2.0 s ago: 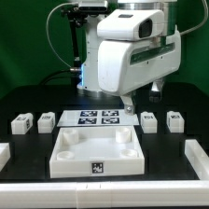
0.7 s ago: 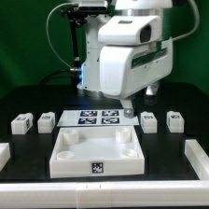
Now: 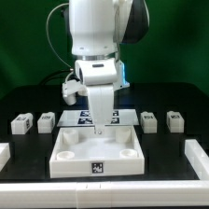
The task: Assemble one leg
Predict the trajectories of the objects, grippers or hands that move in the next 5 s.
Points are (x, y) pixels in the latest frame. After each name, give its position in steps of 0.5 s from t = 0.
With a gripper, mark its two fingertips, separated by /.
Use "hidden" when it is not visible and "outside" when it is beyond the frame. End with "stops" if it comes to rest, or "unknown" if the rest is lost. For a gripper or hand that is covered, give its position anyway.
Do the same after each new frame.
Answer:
white square tabletop: (97, 152) (97, 151) (100, 152) (110, 154) (142, 161) (155, 163) stops
gripper: (98, 135)/(95, 123) (98, 137)/(97, 128) (98, 133)/(98, 132) (101, 135)/(100, 134) (138, 146)/(138, 145) (145, 146)/(145, 145) (146, 151)/(143, 141) (147, 153)/(142, 139) (149, 125)/(151, 115) (170, 108)/(188, 101) (168, 111)/(197, 106)

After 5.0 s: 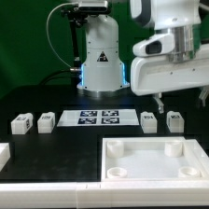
white table leg with tags: (175, 121) (175, 121) (175, 121) (175, 121) (176, 121) (177, 121) (177, 118) (177, 102) (189, 86) (190, 91) (190, 103)
gripper: (168, 111)/(197, 106) (164, 114)/(193, 110) (165, 115)/(193, 112) (163, 118)/(191, 117) (166, 123)/(192, 122) (173, 123)/(185, 122) (171, 113)/(183, 111) (173, 92)/(186, 90) (178, 84)/(193, 81) (181, 83)/(197, 81) (178, 88)/(196, 86)

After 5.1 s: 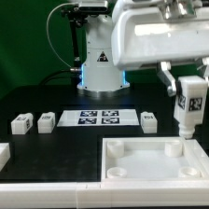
white table leg with tags: (190, 106) (194, 136) (192, 147) (191, 150) (191, 150) (191, 150) (191, 149) stops
gripper: (181, 97)/(199, 95) (184, 125)/(201, 123) (181, 136)/(198, 133) (180, 139)/(197, 136) (170, 141)/(207, 135) (168, 138)/(206, 132) (170, 137)/outside (170, 137)/outside (170, 137)/outside (173, 136)/outside (168, 145)/(207, 137)

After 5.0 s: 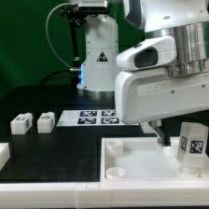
white table leg with tags: (193, 149) (189, 148) (188, 149) (189, 150) (191, 150) (191, 150) (192, 150) (193, 150) (193, 151) (193, 151) (194, 151)
gripper: (168, 145)/(207, 137) (179, 143)/(198, 139) (177, 142)/(194, 144) (181, 140)/(188, 146) (176, 139)/(207, 144) (170, 142)/outside (185, 139)/outside (184, 138)/(202, 142) (188, 139)/(193, 146) (180, 138)/outside (170, 144)/outside

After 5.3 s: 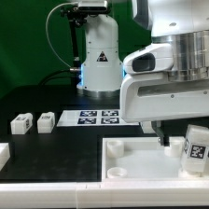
white table leg with tags: (195, 152) (190, 151) (189, 151) (190, 152) (190, 152) (190, 152) (189, 152) (191, 153) stops
gripper: (170, 145)/outside (182, 143)/(201, 144) (188, 142)/(198, 148) (188, 140)/(201, 151) (172, 142)/outside (168, 145)/outside (181, 143)/(200, 145) (189, 141)/(196, 148) (181, 139)/(207, 148) (167, 146)/outside (175, 147)/(203, 148)

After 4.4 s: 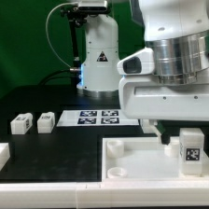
gripper: (170, 143)/outside (174, 148)/(203, 148) (183, 145)/(198, 150) (189, 145)/(195, 152) (177, 142)/(207, 151) (172, 148)/outside (183, 146)/outside (187, 145)/(199, 152) (196, 146)/(200, 154) (182, 143)/outside (171, 146)/outside

